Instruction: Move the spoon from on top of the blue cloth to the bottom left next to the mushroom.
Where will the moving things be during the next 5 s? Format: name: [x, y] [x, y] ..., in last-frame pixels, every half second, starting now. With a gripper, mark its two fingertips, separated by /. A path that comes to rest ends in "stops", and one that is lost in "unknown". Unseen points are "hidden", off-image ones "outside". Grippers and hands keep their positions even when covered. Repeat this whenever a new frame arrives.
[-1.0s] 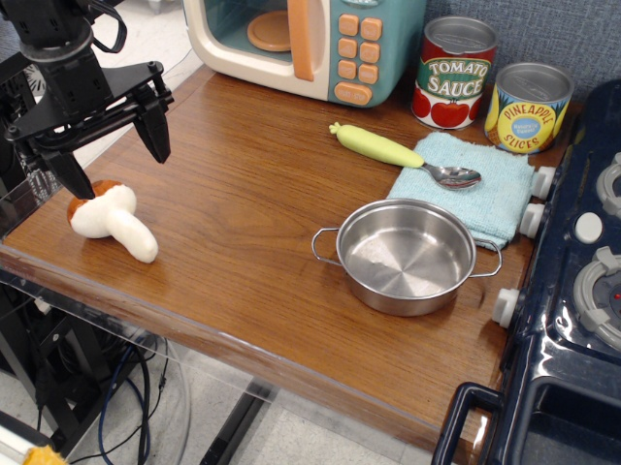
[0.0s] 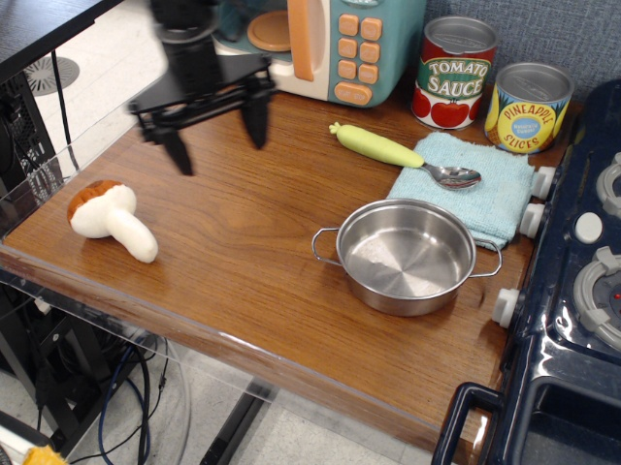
green-handled spoon: [404, 156] [404, 156] [404, 156] [404, 156] [404, 157] [391, 154] [327, 137] [263, 120] [209, 139] [198, 197] [214, 224]
black robot gripper: [187, 174]/[260, 147] [258, 172]/[318, 146] [328, 169]/[377, 145] [360, 166]/[399, 145] [366, 164]/[397, 146] [359, 158]/[384, 144] [300, 141]/[330, 131] [240, 123]/[275, 117] [197, 137]/[235, 138] [197, 181]/[231, 189] [213, 207]/[247, 217]

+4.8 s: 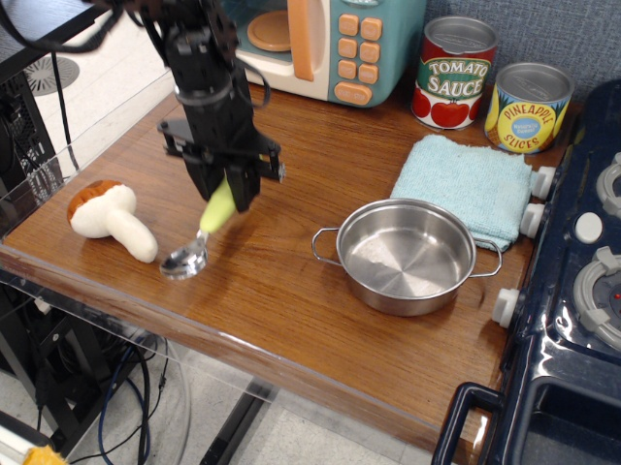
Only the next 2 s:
green-handled spoon: [209, 220] [223, 231] stops
black robot gripper: [211, 201]/[243, 211] [218, 216]/[255, 227] [215, 214]/[265, 232] [212, 170]/[272, 189] [202, 148]/[265, 165]

